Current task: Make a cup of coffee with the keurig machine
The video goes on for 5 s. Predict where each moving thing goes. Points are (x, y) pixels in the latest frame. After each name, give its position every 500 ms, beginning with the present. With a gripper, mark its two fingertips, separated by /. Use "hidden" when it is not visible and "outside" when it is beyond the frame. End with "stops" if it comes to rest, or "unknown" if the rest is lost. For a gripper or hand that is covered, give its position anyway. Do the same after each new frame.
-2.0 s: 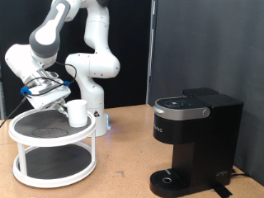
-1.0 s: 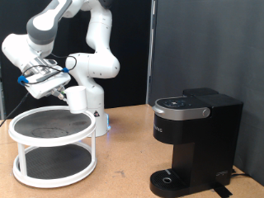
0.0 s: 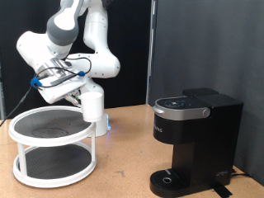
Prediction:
white mug: (92, 107) (102, 112) (113, 118) (118, 134) (121, 146) (132, 152) (143, 158) (157, 161) (164, 164) (164, 168) (164, 169)
gripper: (79, 103)/(79, 103) (97, 109)/(97, 109) (103, 112)/(103, 112) (106, 128)/(106, 128) (109, 140)/(109, 140) (113, 147)/(113, 147) (127, 154)/(127, 154) (145, 154)/(145, 154) (152, 157)/(152, 157) (153, 161)/(153, 161) (151, 160)/(148, 165)

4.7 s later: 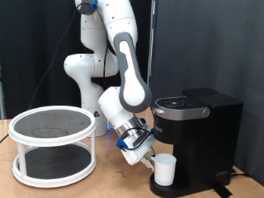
gripper: (154, 161)/(152, 163) (146, 156)/(141, 166) (136, 149)/(131, 159) (146, 135)/(143, 146) (151, 117)/(151, 126) (156, 104)/(159, 113) (161, 84)/(165, 91) (162, 65)/(166, 69) (162, 52)/(166, 55) (169, 54)/(175, 48) (166, 57)/(177, 51)

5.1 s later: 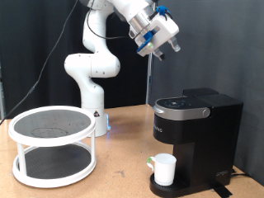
gripper: (165, 59)/(175, 53) (163, 60)/(178, 53) (164, 64)/(181, 62) (166, 72)/(183, 73) (164, 81)/(181, 84) (171, 88)/(179, 89) (174, 97)/(175, 97) (174, 102)/(174, 102) stops

